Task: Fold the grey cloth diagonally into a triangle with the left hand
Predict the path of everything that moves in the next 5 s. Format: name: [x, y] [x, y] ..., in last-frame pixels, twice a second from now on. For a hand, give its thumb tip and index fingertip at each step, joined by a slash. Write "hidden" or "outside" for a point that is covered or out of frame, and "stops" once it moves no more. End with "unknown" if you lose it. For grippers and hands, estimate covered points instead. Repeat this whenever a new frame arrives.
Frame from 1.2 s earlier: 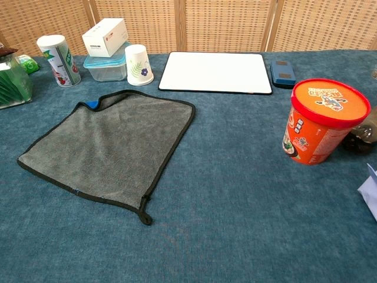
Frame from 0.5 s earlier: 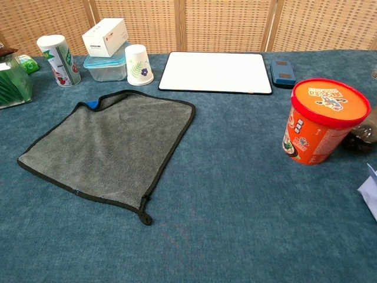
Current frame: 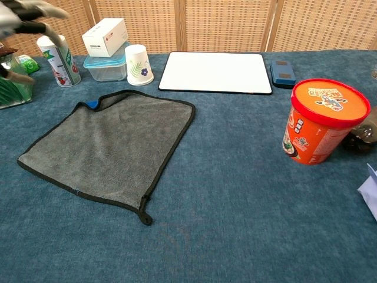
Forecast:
grey and blue cloth: [110, 146] [110, 146] [110, 146] [110, 146] [110, 146] [110, 146] [109, 145] [109, 146] [109, 148] [109, 150] [108, 155]
left robot hand: [33, 82]/[61, 45] [77, 103]/[108, 80] [84, 104]/[115, 84] [82, 110]/[114, 92] [88, 109]/[113, 96] [96, 105]/[104, 99] [102, 104]/[97, 99] [109, 109]/[98, 103] [114, 119]/[101, 113] [108, 139]/[94, 132] [105, 168]/[88, 158]

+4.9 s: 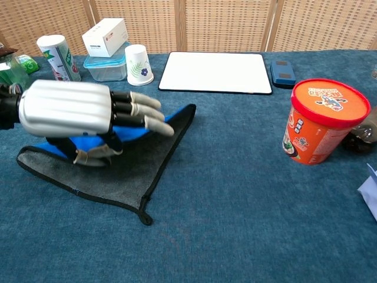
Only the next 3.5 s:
left robot hand: [105, 163]/[88, 154] [104, 184]/[89, 175] [106, 199]/[91, 188] [107, 193]/[164, 178] [106, 166]/[180, 135] [75, 127]/[133, 72] [0, 91]/[45, 40] outside

